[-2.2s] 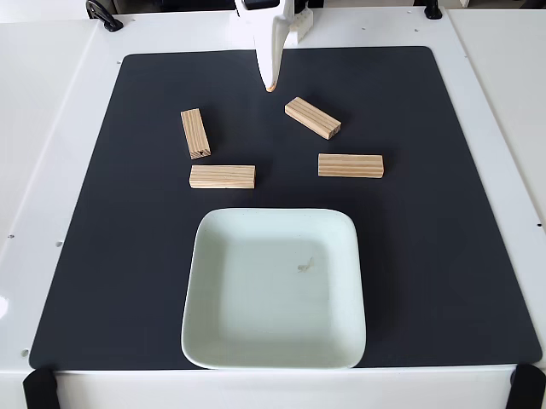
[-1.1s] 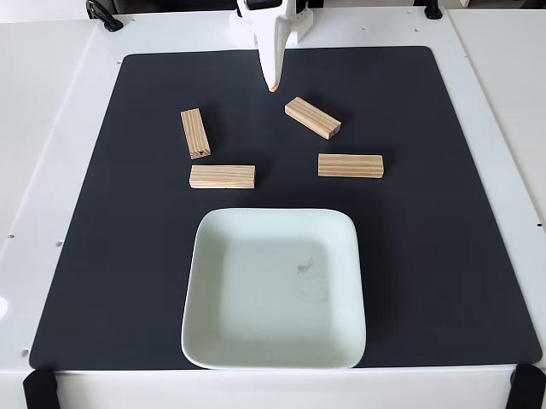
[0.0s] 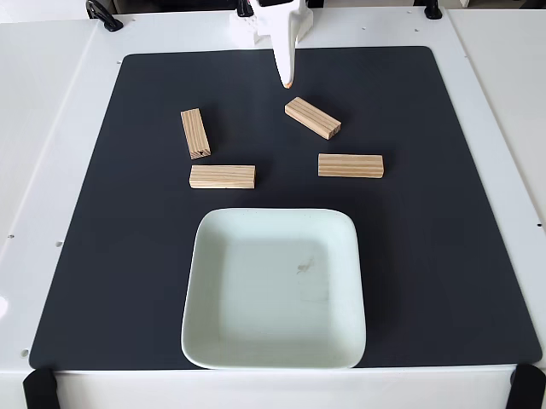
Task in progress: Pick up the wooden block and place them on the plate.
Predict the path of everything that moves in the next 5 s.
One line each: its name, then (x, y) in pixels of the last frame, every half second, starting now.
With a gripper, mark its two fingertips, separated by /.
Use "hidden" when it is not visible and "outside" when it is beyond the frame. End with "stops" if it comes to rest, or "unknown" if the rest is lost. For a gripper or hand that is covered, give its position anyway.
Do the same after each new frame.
gripper: (286, 87)/(286, 87) (311, 31)/(311, 31) outside (317, 50)/(317, 50) (313, 70)/(300, 90) (308, 91)/(289, 117) (314, 95)/(291, 119) (319, 105)/(296, 128) (321, 110)/(298, 134) (323, 114)/(300, 137) (321, 115)/(299, 138)

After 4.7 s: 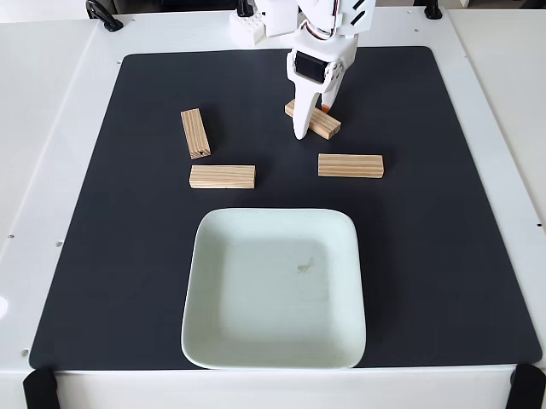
wooden block: (312, 118) (310, 121) (311, 121) (306, 80) hidden hidden (270, 248) (270, 307) (259, 315) (260, 315) (265, 334)
gripper: (322, 115)/(299, 139) (321, 117)/(312, 126) (321, 116)/(314, 124) (313, 87)/(313, 91) outside (300, 116)/(304, 108) (279, 251)/(280, 255) (281, 310)/(282, 316) (268, 320)/(269, 326) (271, 320)/(271, 327) (278, 321)/(281, 339)

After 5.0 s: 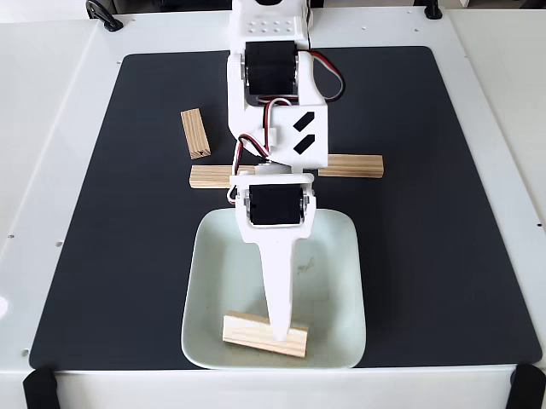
wooden block: (265, 334) (270, 319) (272, 313) stops
gripper: (278, 321)/(281, 339) (279, 290)/(280, 293) (321, 189)/(321, 189) (349, 114)/(349, 114) (349, 129)/(349, 129) (353, 146)/(353, 146) (342, 145)/(343, 159) (340, 143)/(341, 166) (334, 151)/(334, 175) (340, 153)/(342, 176) (344, 162)/(345, 185)

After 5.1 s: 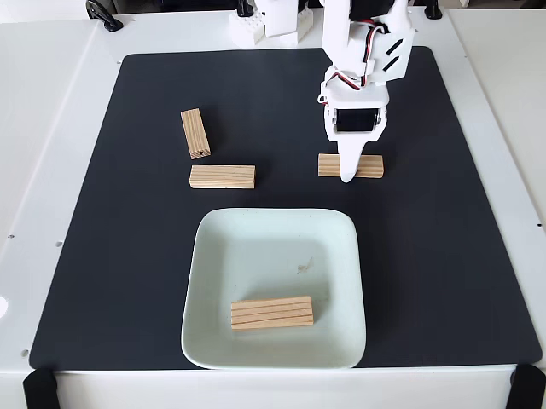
wooden block: (272, 313) (272, 313) (272, 313) (272, 313) (272, 313) (272, 313) (272, 313) (272, 313) (273, 308) (274, 303) (275, 297)
wooden block: (351, 165) (362, 138) (338, 140) (306, 205) (300, 275) (305, 280) (278, 281) (251, 282) (251, 294) (257, 309) (264, 325)
gripper: (344, 162)/(345, 180) (349, 155)/(351, 164) (324, 133)/(326, 133) (290, 222)/(290, 225) (290, 282)/(290, 286) (302, 285)/(302, 289) (268, 286)/(265, 291) (241, 286)/(236, 290) (240, 287)/(231, 297) (253, 286)/(240, 303) (253, 283)/(253, 283)

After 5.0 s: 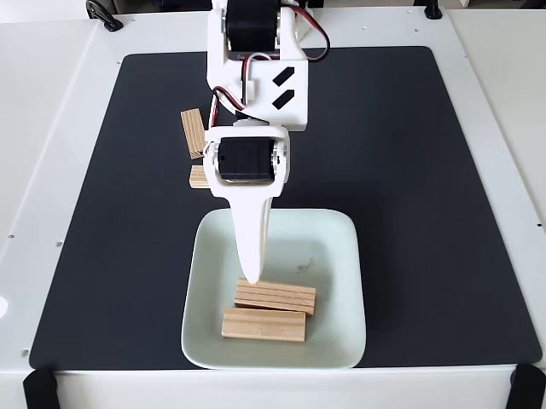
wooden block: (223, 176) (223, 176) (223, 176) (223, 176) (223, 176) (223, 176) (223, 176) (223, 176) (222, 176) (222, 168) (220, 139)
gripper: (253, 283)/(253, 283) (254, 211)/(254, 211) (221, 143)/(220, 143) (204, 148)/(204, 148) (204, 161)/(204, 161) (211, 161)/(208, 192) (216, 158)/(213, 190) (225, 159)/(220, 192) (228, 169)/(225, 200) (228, 169)/(227, 180) (228, 140)/(226, 147)

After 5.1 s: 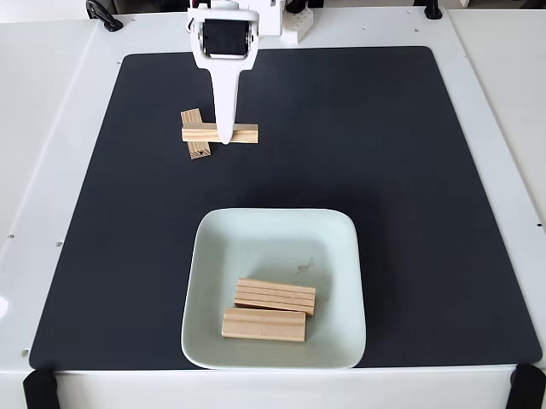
wooden block: (220, 133) (228, 187) (258, 276) (254, 275) (263, 276) (263, 280) (273, 342) (274, 345) stops
gripper: (226, 137)/(224, 142) (238, 193)/(234, 195) (263, 278)/(262, 283) (264, 279)/(262, 285) (271, 279)/(271, 285) (271, 279)/(271, 285) (271, 278)/(268, 304) (271, 277)/(271, 277) (257, 187)/(257, 187) (238, 108)/(238, 108) (232, 97)/(232, 97)

